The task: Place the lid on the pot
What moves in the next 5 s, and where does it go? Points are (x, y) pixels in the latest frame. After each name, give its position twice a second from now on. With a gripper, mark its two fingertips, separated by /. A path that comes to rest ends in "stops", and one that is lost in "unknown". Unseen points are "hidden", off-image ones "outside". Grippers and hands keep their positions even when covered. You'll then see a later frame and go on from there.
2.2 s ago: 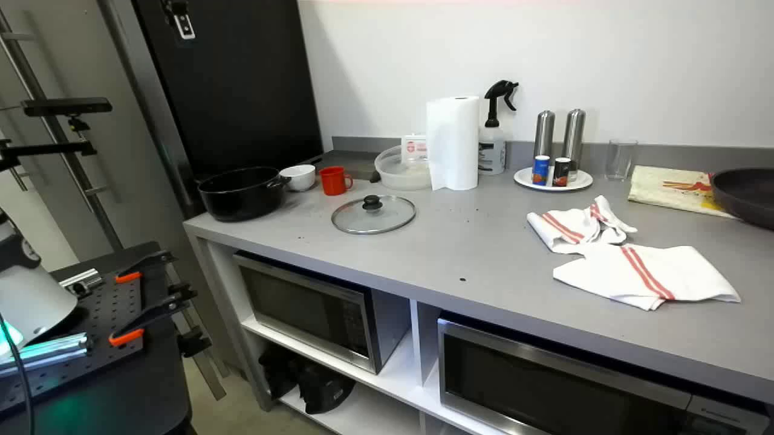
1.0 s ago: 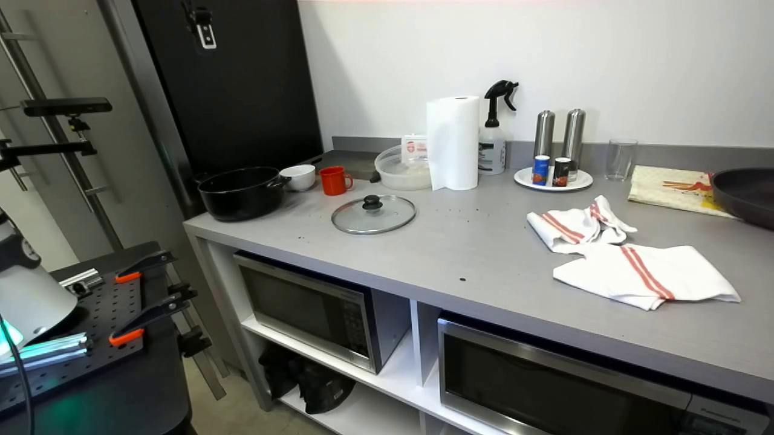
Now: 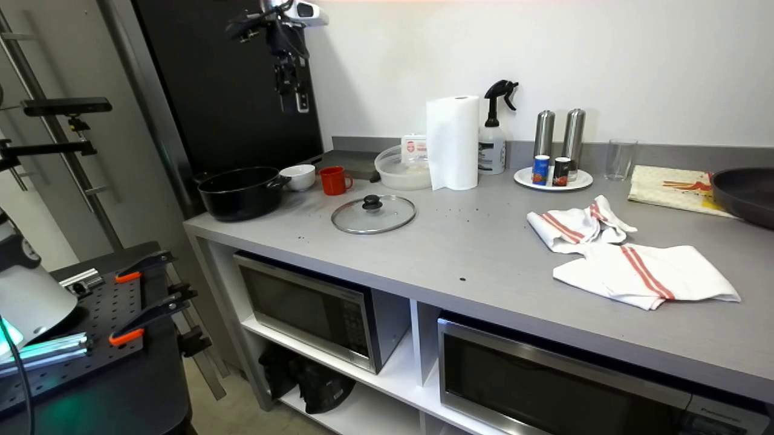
glass lid with black knob: (374, 214) (374, 214) (374, 214) (374, 214) (374, 214) (374, 214) (374, 214) (375, 213) (375, 205) (372, 177) (353, 149)
gripper: (305, 113)/(290, 113) (338, 143)/(321, 141) (356, 161)/(337, 157) (365, 176)/(344, 172) (376, 187)/(355, 181) (385, 198)/(363, 192) (385, 202)/(364, 196) (381, 203)/(369, 200) (381, 203)/(370, 200) (385, 177)/(373, 175) (362, 134)/(350, 133)

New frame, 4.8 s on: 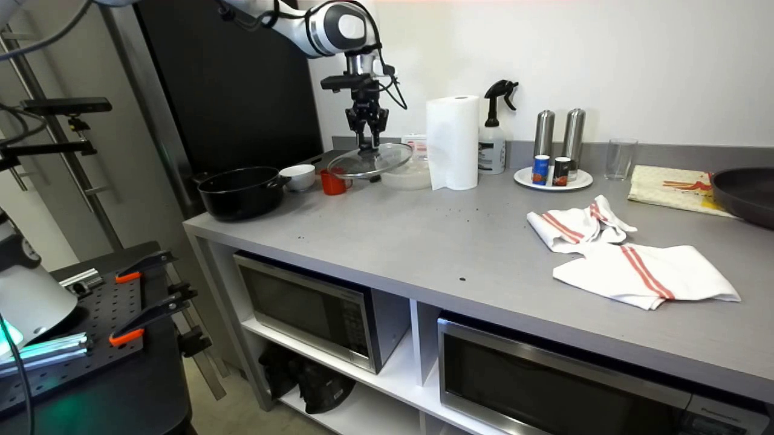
glass lid with black knob: (370, 160) (327, 136) (276, 140) (245, 158) (241, 166) (242, 168) (248, 170) (250, 170) (249, 170) (241, 168) (233, 167)
gripper: (376, 149)/(363, 147) (333, 121)/(321, 122) (280, 125)/(268, 127) (252, 142)/(240, 144) (245, 150)/(233, 152) (249, 153)/(237, 154) (255, 154)/(243, 155) (256, 158)/(245, 159) (256, 156)/(245, 156) (249, 153)/(239, 152) (239, 152)/(228, 152)

